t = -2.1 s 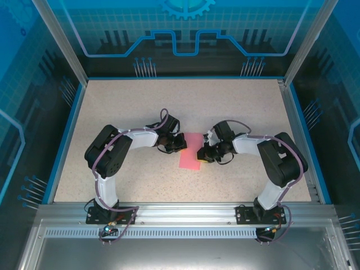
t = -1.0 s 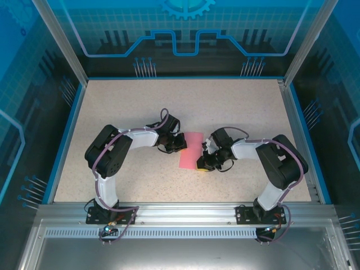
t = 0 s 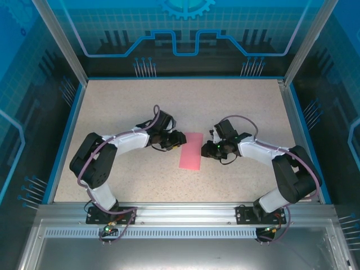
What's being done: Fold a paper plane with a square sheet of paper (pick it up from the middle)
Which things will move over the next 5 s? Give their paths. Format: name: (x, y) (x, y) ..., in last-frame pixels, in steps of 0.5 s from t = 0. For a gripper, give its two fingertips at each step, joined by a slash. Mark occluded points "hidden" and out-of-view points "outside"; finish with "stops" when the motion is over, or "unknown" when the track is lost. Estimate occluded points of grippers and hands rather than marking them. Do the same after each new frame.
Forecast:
robot's left gripper: (179, 145)/(185, 143) (178, 147)/(185, 143) (179, 150)/(185, 146) (179, 151)/(186, 147) (181, 151)/(188, 147) (179, 151)/(187, 147) (179, 151)/(187, 147) (182, 151)/(190, 146) (177, 155)/(186, 150) (179, 162)/(187, 157) (181, 161)/(189, 156)

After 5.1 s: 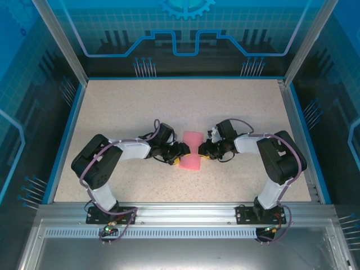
robot's left gripper: (182, 160)/(189, 154) (182, 155)/(189, 149) (185, 152)/(190, 147) (186, 147)/(188, 145) (187, 146)/(188, 146) (187, 147)/(187, 146) (187, 147)/(187, 147) stops
robot's right gripper: (198, 154)/(201, 155) (198, 154)/(201, 155) (198, 154)/(201, 155) (199, 150)/(204, 151) (180, 168)/(191, 160) (182, 166)/(189, 161) (184, 164)/(188, 161) (188, 162)/(193, 159) (185, 164)/(192, 159) (181, 169)/(188, 163) (186, 164)/(188, 162)

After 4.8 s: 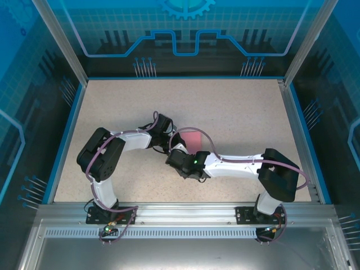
robot's left gripper: (185, 149)/(186, 149) (181, 149)/(188, 144) (177, 148)/(186, 142) (178, 149)/(186, 143) (182, 149)/(188, 145) (187, 151)/(190, 149) (189, 152)/(192, 151) (189, 153)/(192, 152) (190, 152)/(192, 151) stops
robot's right gripper: (184, 166)/(190, 162) (186, 165)/(187, 164) (192, 161)/(193, 160) (197, 160)/(198, 160) (196, 156)/(197, 156) (199, 155)/(200, 155) (198, 154)/(199, 154) (196, 156)/(200, 156) (197, 154)/(199, 154) stops

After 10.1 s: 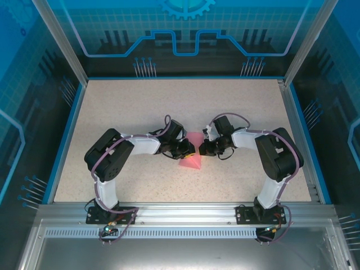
robot's right gripper: (199, 154)/(200, 154) (200, 155)/(200, 155) (200, 155)/(200, 155) (201, 151)/(203, 151) (194, 160)/(195, 160) (195, 163)/(196, 164) (196, 164)/(197, 164) (197, 167)/(198, 167) (197, 168)/(199, 168) (199, 171)/(200, 171) (201, 172)/(203, 173)

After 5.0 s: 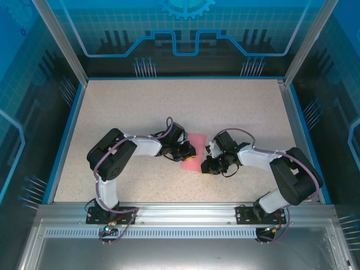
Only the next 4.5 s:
robot's left gripper: (193, 157)/(195, 156) (193, 157)/(195, 155) (194, 152)/(196, 150) (191, 156)/(194, 154) (187, 151)/(189, 150) (183, 147)/(185, 146) (190, 147)/(192, 146) (189, 153)/(191, 152) stops
robot's right gripper: (201, 172)/(203, 172) (197, 168)/(198, 168) (197, 168)/(198, 168) (197, 168)/(198, 169) (197, 168)/(198, 168) (197, 168)/(198, 168) (197, 168)/(198, 168) (196, 166)/(197, 166) (190, 162)/(191, 162) (193, 165)/(194, 165)

